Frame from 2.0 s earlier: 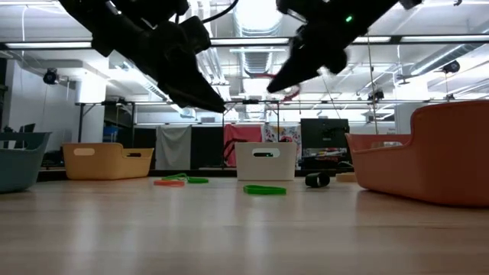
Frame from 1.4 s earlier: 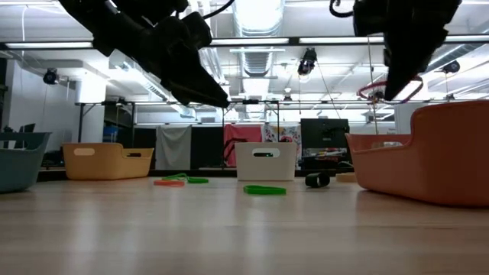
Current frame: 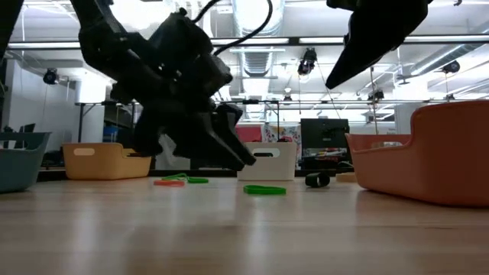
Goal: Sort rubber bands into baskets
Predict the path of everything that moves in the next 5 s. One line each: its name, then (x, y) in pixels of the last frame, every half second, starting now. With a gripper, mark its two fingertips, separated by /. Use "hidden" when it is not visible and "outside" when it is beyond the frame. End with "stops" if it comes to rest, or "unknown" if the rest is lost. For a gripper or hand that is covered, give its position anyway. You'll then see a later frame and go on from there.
green rubber band: (264, 189) (264, 189) (257, 181) (259, 160) (250, 109) (248, 99) (247, 102) (251, 107) (253, 110) (256, 125) hidden
robot's left gripper: (250, 163)/(240, 167) (256, 187)/(246, 195) (248, 199)/(248, 199) (259, 148)/(259, 148) (250, 91)/(250, 91) (248, 76)/(248, 76) (249, 77)/(249, 76) (239, 108)/(237, 105) (198, 129)/(199, 127) (184, 131)/(185, 130) (176, 127)/(176, 125)
robot's right gripper: (330, 84)/(329, 87) (329, 85)/(329, 88) (328, 84)/(329, 88) (306, 78)/(305, 82) (290, 76)/(289, 76) (258, 81)/(259, 77) (244, 90)/(244, 90) (254, 99)/(254, 99) (257, 94)/(257, 94) (260, 115)/(260, 115) (256, 131)/(261, 131)

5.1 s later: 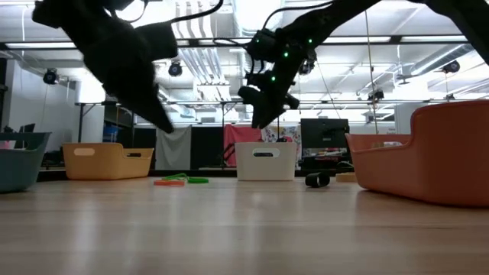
robot's left gripper: (170, 130)/(169, 128) (131, 144)/(127, 142) (145, 136)/(142, 135) (128, 141)/(121, 136) (81, 60)/(66, 36) outside outside outside outside outside outside
robot's right gripper: (256, 128)/(262, 127) (241, 100)/(246, 103) (231, 57)/(232, 61) (251, 60)/(252, 65) (257, 68)/(258, 73) (294, 75)/(291, 81) (312, 56)/(308, 64) (342, 60)/(337, 66) (335, 62)/(331, 67) (334, 62)/(330, 66) (330, 63)/(326, 68)

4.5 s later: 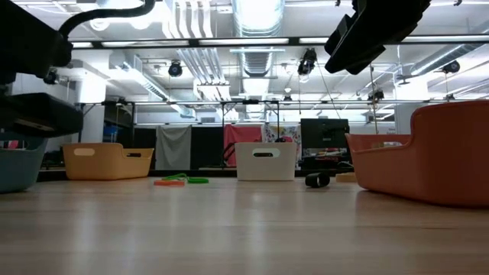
green rubber band: hidden hidden hidden (37, 202) (42, 200) (46, 199) (36, 199) stops
robot's left gripper: outside outside (65, 193)/(65, 193) outside outside outside (39, 180)/(39, 180) (31, 147)/(31, 147) (40, 160)/(28, 161) (49, 158)/(21, 161) (52, 164)/(22, 168)
robot's right gripper: (334, 62)/(330, 66) (330, 63)/(326, 68) (328, 64)/(325, 69) (328, 64)/(324, 69) (324, 60)/(320, 64) (321, 55)/(317, 60) (318, 57)/(315, 61) (314, 51)/(311, 56) (314, 59)/(311, 63) (317, 70)/(314, 73) (317, 70)/(314, 74)

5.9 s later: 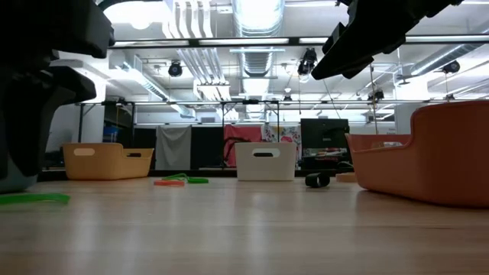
green rubber band: (33, 199) (33, 199) (33, 199) (33, 200) (69, 162) (106, 123) (117, 52) (131, 10) (152, 28) (186, 73) (226, 100)
robot's left gripper: (29, 174)/outside (27, 180)/outside (39, 199)/(14, 203) (31, 208)/(30, 208) (86, 152)/(86, 152) (115, 110)/(115, 110) (146, 12)/(146, 12) outside outside (159, 28)/(147, 16) (131, 69)/(123, 70)
robot's right gripper: (317, 70)/(315, 74) (317, 70)/(315, 74) (317, 70)/(314, 74) (317, 70)/(314, 73) (314, 67)/(312, 71) (297, 41)/(295, 45) (258, 6)/(256, 9) outside (144, 9)/(146, 8) (163, 41)/(163, 41) (221, 83)/(221, 83)

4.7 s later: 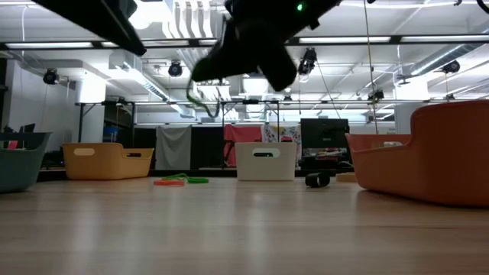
green rubber band: (204, 96) (241, 102) hidden hidden hidden hidden hidden hidden hidden hidden hidden
black rubber band: (317, 180) (317, 180) (317, 180) (317, 180) (317, 180) (317, 180) (317, 180) (317, 180) (307, 172) (254, 132) (202, 92)
robot's left gripper: (143, 52)/(129, 44) (129, 75)/(121, 78) (143, 64)/(141, 70) (150, 82)/(149, 90) (169, 75)/(166, 77) (162, 80)/(159, 83) (160, 83)/(157, 88) (168, 79)/(166, 83) (168, 79)/(166, 82) (168, 79)/(166, 83) (161, 62)/(147, 58)
robot's right gripper: (189, 74)/(189, 74) (241, 90)/(241, 90) (264, 125)/(265, 126) (259, 111)/(265, 117) (284, 100)/(284, 109) (293, 133)/(301, 135) (307, 164)/(316, 163) (320, 162)/(307, 159) (321, 185)/(308, 181) (310, 182)/(310, 181) (203, 102)/(203, 102)

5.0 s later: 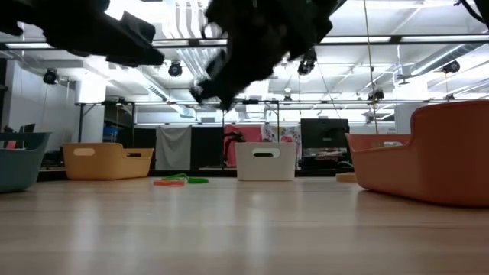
black rubber band: (202, 92) (167, 37) (199, 8) hidden hidden hidden (193, 20) hidden hidden hidden hidden
robot's left gripper: (161, 62)/(147, 58) (170, 60)/(161, 54) (185, 32)/(173, 21) (201, 21)/(196, 12) (203, 17)/(201, 8) (200, 22)/(200, 21) (198, 32)/(198, 32) (186, 57)/(186, 57) (41, 73)/(41, 73) outside outside
robot's right gripper: (203, 102)/(203, 102) (157, 45)/(157, 45) outside outside (187, 3)/(187, 3) (187, 3)/(187, 3) (185, 7)/(189, 17) (208, 29)/(212, 45) (227, 56)/(231, 66) (226, 63)/(231, 72) (226, 64)/(231, 73)

